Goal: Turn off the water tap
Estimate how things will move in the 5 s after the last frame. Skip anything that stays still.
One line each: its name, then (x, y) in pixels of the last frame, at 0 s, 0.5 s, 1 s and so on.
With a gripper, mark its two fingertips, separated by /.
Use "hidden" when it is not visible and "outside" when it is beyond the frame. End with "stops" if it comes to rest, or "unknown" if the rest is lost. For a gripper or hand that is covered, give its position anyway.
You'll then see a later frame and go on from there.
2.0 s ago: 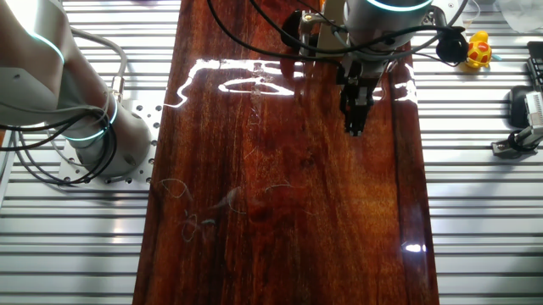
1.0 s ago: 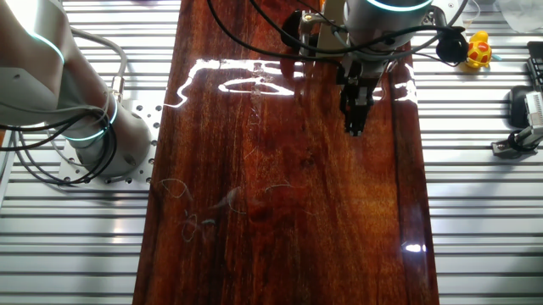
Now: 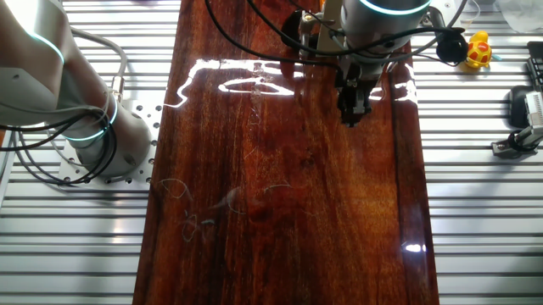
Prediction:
gripper: (342, 98)/(345, 121) (343, 109)/(343, 111) stops

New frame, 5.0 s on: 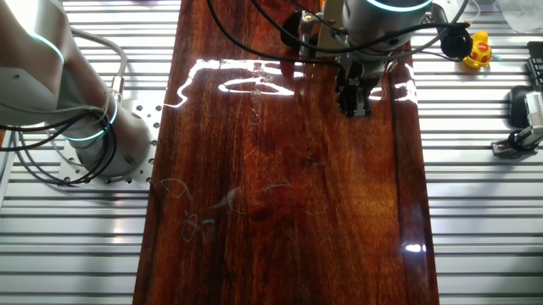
gripper: (343, 110)/(343, 110) (343, 110)/(343, 110) (343, 110)/(343, 110) (343, 110)/(343, 110) (343, 110)/(343, 110) (342, 110)/(342, 110) (341, 110)/(341, 110) (340, 110)/(340, 110) (339, 110)/(339, 110) (339, 92)/(339, 92) (341, 70)/(341, 70)

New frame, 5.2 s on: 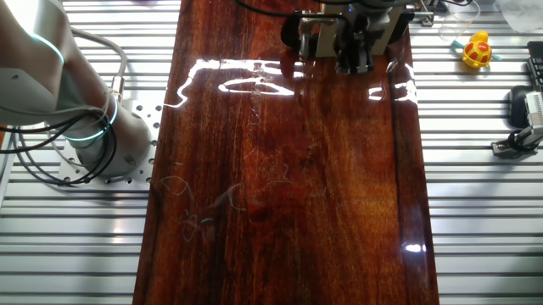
gripper: (340, 70)/(340, 70) (340, 65)/(340, 65) (339, 49)/(339, 49) (337, 46)/(340, 53) (339, 30)/(344, 46) (343, 26)/(348, 43) (343, 25)/(347, 43) (344, 20)/(348, 46) (339, 19)/(342, 45) stops

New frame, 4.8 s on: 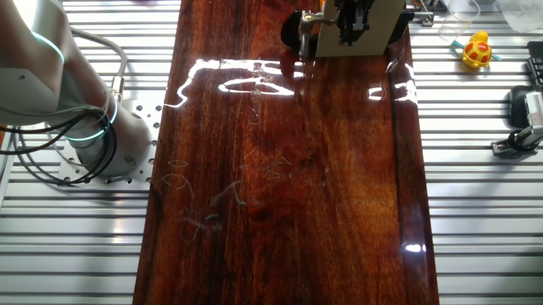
gripper: (339, 23)/(341, 41) (339, 23)/(341, 41) (340, 23)/(342, 41) (340, 23)/(341, 41) (340, 24)/(341, 41) (338, 20)/(343, 43) (340, 23)/(343, 40) (338, 18)/(340, 35) (332, 15)/(334, 40) stops

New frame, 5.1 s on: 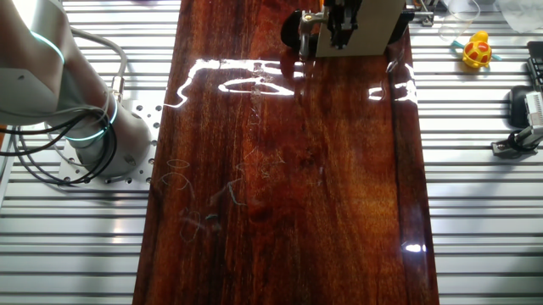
metal tap lever handle: (319, 19) (319, 19) (319, 19) (319, 19) (318, 21) (316, 24) (311, 25) (309, 26) stops
gripper: (331, 17)/(333, 42) (331, 17)/(334, 42) (331, 19)/(334, 44) (331, 21)/(334, 46) (330, 24)/(334, 49) (326, 29)/(331, 54) (322, 33)/(327, 56) (319, 41)/(323, 58) (315, 43)/(319, 60) (317, 43)/(322, 60) (325, 40)/(331, 57)

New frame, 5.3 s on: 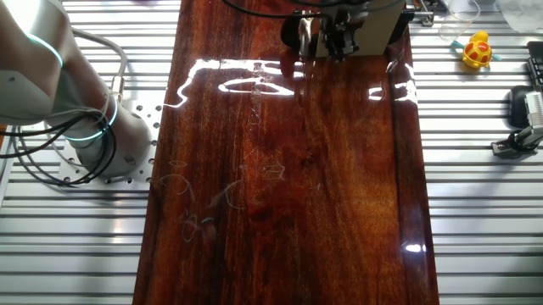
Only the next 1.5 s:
gripper: (325, 40)/(331, 56) (327, 48)/(327, 49) (322, 79)/(322, 79) (322, 86)/(322, 86)

